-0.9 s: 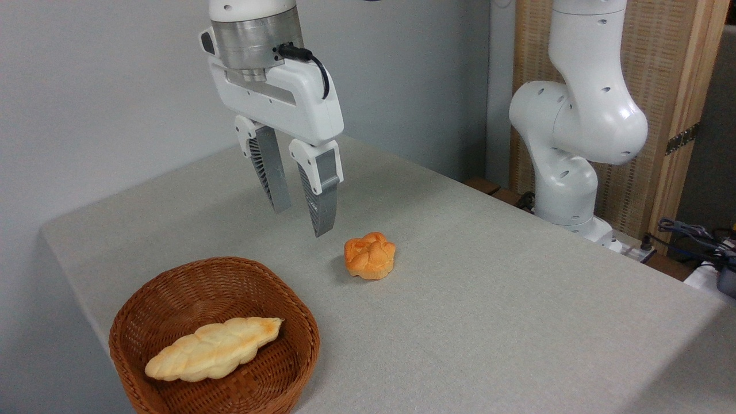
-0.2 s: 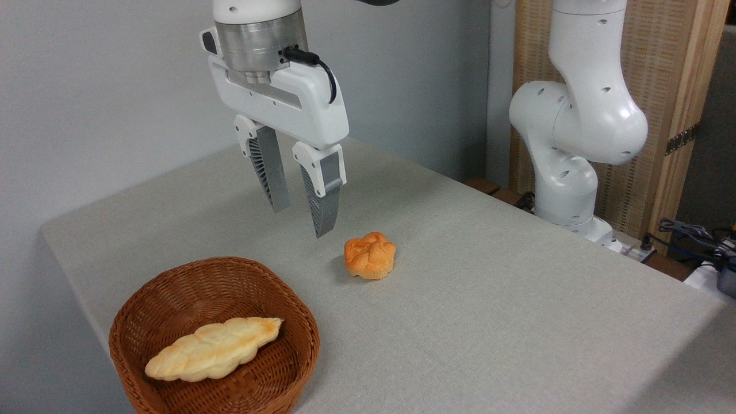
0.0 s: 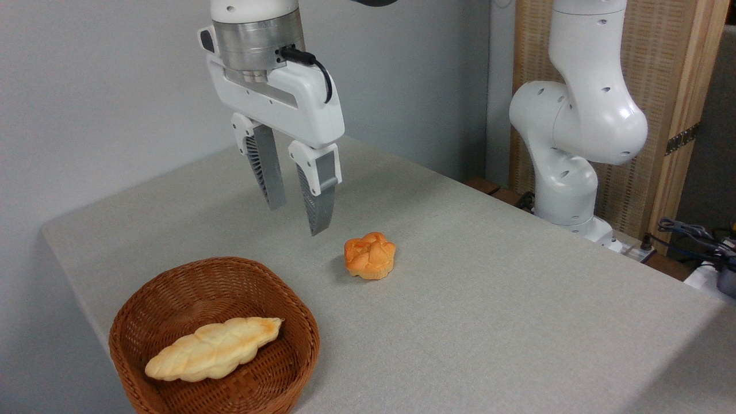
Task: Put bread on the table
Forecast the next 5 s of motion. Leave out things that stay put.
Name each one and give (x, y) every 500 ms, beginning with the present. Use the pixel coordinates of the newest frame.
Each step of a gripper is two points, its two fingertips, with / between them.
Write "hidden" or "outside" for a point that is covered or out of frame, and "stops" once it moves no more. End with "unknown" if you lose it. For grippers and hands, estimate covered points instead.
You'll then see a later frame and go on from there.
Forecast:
long braided bread: (214, 348) (214, 348) (214, 348) (213, 349) (212, 350) (212, 351) (210, 351) (210, 352) (210, 353) (207, 349) (219, 324)
white robot gripper: (277, 208)/(319, 233) (209, 230)/(247, 265) (209, 297)/(238, 335) (211, 310)/(238, 347) (213, 324)/(237, 359) (213, 336)/(235, 369) (210, 336)/(232, 369) (211, 339)/(229, 364) (212, 341)/(225, 359) (206, 338)/(216, 352) (217, 312)/(229, 325)

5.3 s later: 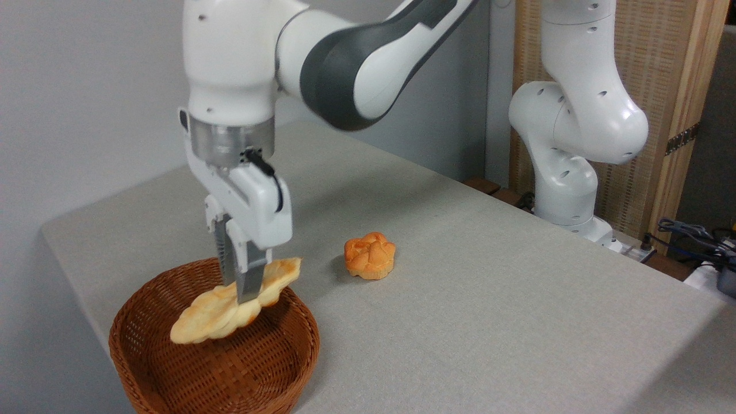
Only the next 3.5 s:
long braided bread: (233, 302) (331, 259) (396, 258) (461, 322) (487, 344) stops
white robot gripper: (233, 289)/(246, 302) (329, 245)/(343, 259) (373, 227)/(394, 248) (362, 211)/(394, 247) (332, 201)/(370, 236) (300, 197)/(339, 227) (289, 193)/(328, 220) (277, 188)/(317, 212)

